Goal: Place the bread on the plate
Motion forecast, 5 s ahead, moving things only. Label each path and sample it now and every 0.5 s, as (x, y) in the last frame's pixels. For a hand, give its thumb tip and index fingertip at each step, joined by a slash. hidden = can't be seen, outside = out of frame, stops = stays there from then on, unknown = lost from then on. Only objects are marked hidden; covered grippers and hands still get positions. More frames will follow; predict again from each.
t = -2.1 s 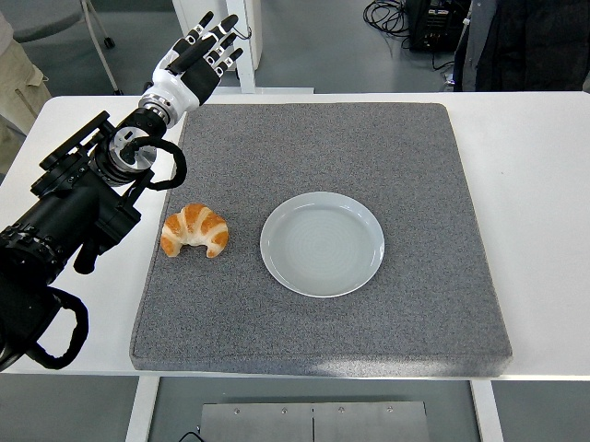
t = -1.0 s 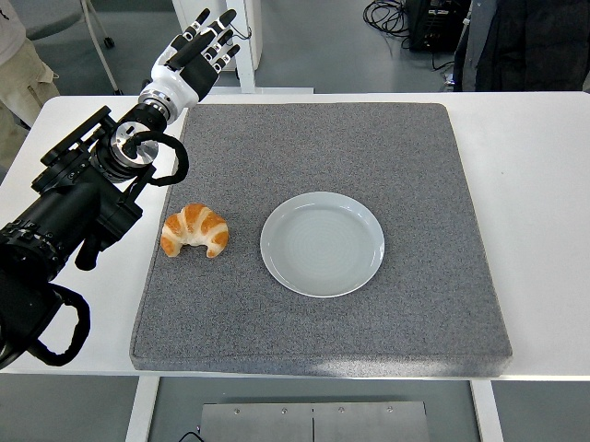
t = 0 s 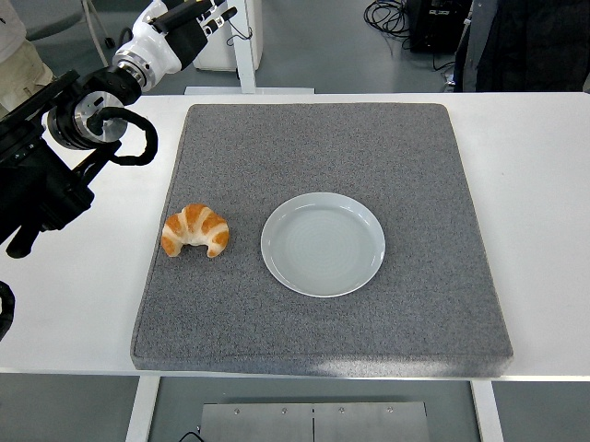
black and white robot hand: (222, 0)/(191, 0) (255, 24)/(212, 0) (239, 86)/(235, 0) (216, 148)/(241, 43) (198, 203)/(236, 113) (192, 244)/(231, 162) (191, 253)/(230, 173) (193, 249)/(230, 171) (199, 247)/(231, 178) (206, 247)/(231, 193) (212, 243)/(234, 209)

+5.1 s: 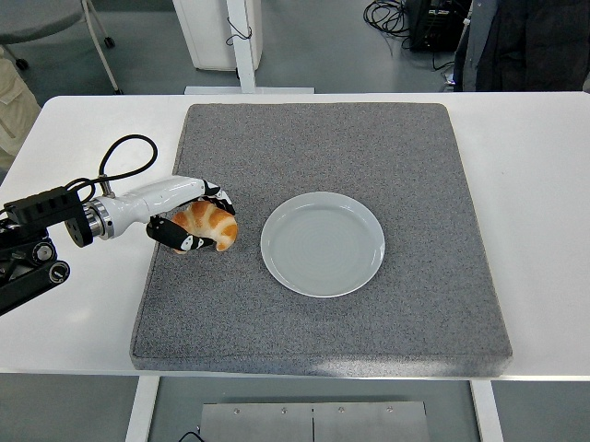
golden croissant: (204, 226) (200, 165) (214, 107) (259, 96) (313, 131) (336, 170) (327, 209) (322, 233) (318, 239) (322, 240) (325, 240)
black and white robot hand: (213, 242)/(234, 213) (208, 183)/(231, 153) (223, 128)/(250, 95) (265, 118)/(298, 87) (315, 152)/(353, 127) (336, 189)/(375, 169) (329, 226)/(363, 208) (324, 249)/(357, 232) (323, 256)/(354, 240) (319, 260)/(366, 228) (318, 241)/(388, 176)

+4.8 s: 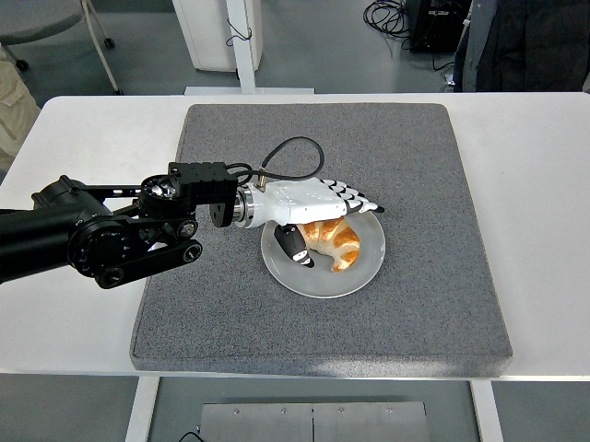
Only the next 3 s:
black and white robot hand: (313, 265)/(383, 210) (326, 210)/(394, 131) (319, 127)/(359, 21) (287, 45)/(288, 0) (252, 0)/(219, 0) (246, 1)/(211, 0) (242, 35)/(213, 18)

